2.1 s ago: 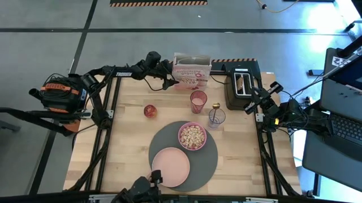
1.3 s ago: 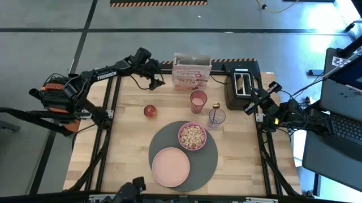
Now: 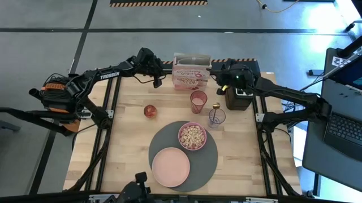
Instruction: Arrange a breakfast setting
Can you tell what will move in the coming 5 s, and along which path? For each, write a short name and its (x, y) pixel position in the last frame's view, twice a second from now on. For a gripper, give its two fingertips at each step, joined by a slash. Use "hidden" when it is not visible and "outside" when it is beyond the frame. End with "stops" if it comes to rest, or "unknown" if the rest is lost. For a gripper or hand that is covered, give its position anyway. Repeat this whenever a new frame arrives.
robot's left gripper: (167, 74)/(167, 74) (171, 76)/(171, 76) (174, 77)/(174, 77) (170, 75)/(170, 75) (169, 81)/(169, 81) (172, 80)/(172, 80) (167, 81)/(167, 81) (170, 84)/(170, 84) (171, 82)/(171, 82) (169, 81)/(169, 81) (166, 77)/(166, 77)
robot's right gripper: (215, 72)/(215, 72) (214, 72)/(214, 72) (210, 72)/(210, 72) (209, 73)/(209, 73) (209, 73)/(209, 73) (208, 73)/(208, 73) (210, 75)/(210, 75) (206, 78)/(206, 78) (203, 78)/(203, 78) (205, 78)/(205, 78) (211, 72)/(211, 72)

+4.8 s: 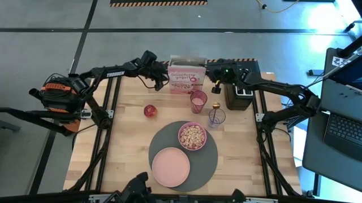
slice of brown toast: hidden hidden hidden (239, 84) (239, 84) hidden hidden hidden (234, 82) (225, 83) (211, 112)
robot's left gripper: (168, 80)/(168, 80) (163, 73)/(163, 73) (164, 79)/(164, 79) (163, 77)/(163, 77) (163, 76)/(163, 76) stops
robot's right gripper: (208, 74)/(208, 74) (220, 72)/(220, 72) (236, 75)/(236, 75) (240, 78)/(243, 76) (240, 78)/(245, 77) (238, 81)/(242, 80) (238, 81)/(240, 80) (241, 76)/(241, 76) (240, 68)/(241, 68) (227, 79)/(227, 79) (213, 109)/(213, 109)

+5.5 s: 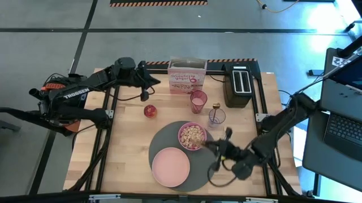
slice of brown toast: (197, 142) (185, 170) (177, 175) (176, 174) (176, 175) (175, 175) (175, 175) (174, 175) stops
robot's left gripper: (160, 82)/(160, 82) (157, 102)/(157, 102) (155, 99)/(155, 99) stops
robot's right gripper: (203, 143)/(203, 143) (191, 169)/(191, 169) (177, 168)/(177, 168) (179, 167)/(179, 167) (178, 169)/(178, 169) (179, 169)/(179, 169) (178, 171)/(179, 168) (178, 170)/(179, 167) (180, 171)/(181, 167) (185, 167)/(186, 163) (200, 146)/(202, 143)

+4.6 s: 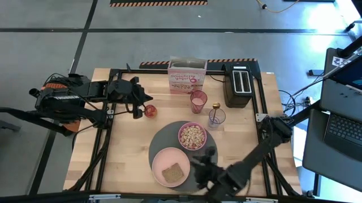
robot's left gripper: (153, 98)/(153, 98) (152, 99)/(152, 99) (153, 110)/(153, 110) (155, 110)/(155, 110) (160, 112)/(160, 112) (162, 103)/(162, 106) (154, 83)/(160, 96) (141, 98)/(145, 111) (143, 108)/(148, 119) (146, 100)/(151, 111) (152, 101)/(156, 111)
robot's right gripper: (192, 161)/(193, 156) (196, 147)/(198, 144) (168, 149)/(167, 145) (193, 129)/(194, 124) (221, 120)/(222, 114) (221, 118)/(223, 113) (221, 117)/(223, 112) (219, 119)/(220, 114) stops

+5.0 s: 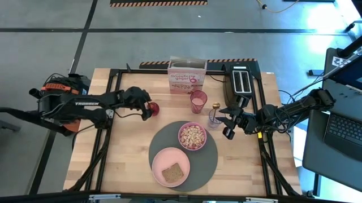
red apple: (153, 109) (153, 110) (154, 110) (153, 111) (153, 117) (159, 132) (164, 148) (167, 158) (166, 159) stops
robot's left gripper: (152, 101)/(156, 111) (155, 104)/(160, 114) (156, 105)/(160, 115) (156, 105)/(160, 114) (157, 112)/(158, 121) (159, 135)/(156, 147) (171, 150)/(167, 164) (172, 152)/(169, 165) (171, 153)/(167, 167) stops

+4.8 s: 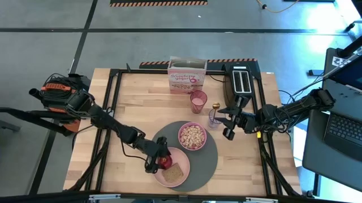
robot's left gripper: (171, 155)/(166, 169) (171, 156)/(166, 169) (171, 156)/(166, 170) (174, 155)/(168, 171) (179, 141)/(175, 158) (173, 105)/(179, 119) (181, 99)/(184, 112) (163, 98)/(165, 112) (157, 107)/(157, 120) (173, 111)/(170, 123) (200, 105)/(199, 114)
robot's right gripper: (217, 117)/(218, 112) (216, 118)/(218, 113) (216, 118)/(218, 113) (216, 118)/(217, 113) (216, 117)/(218, 112) (214, 118)/(215, 114) (215, 110)/(217, 106) (230, 106)/(233, 101) (231, 104)/(234, 100) (235, 110)/(237, 105) (241, 111)/(244, 106)

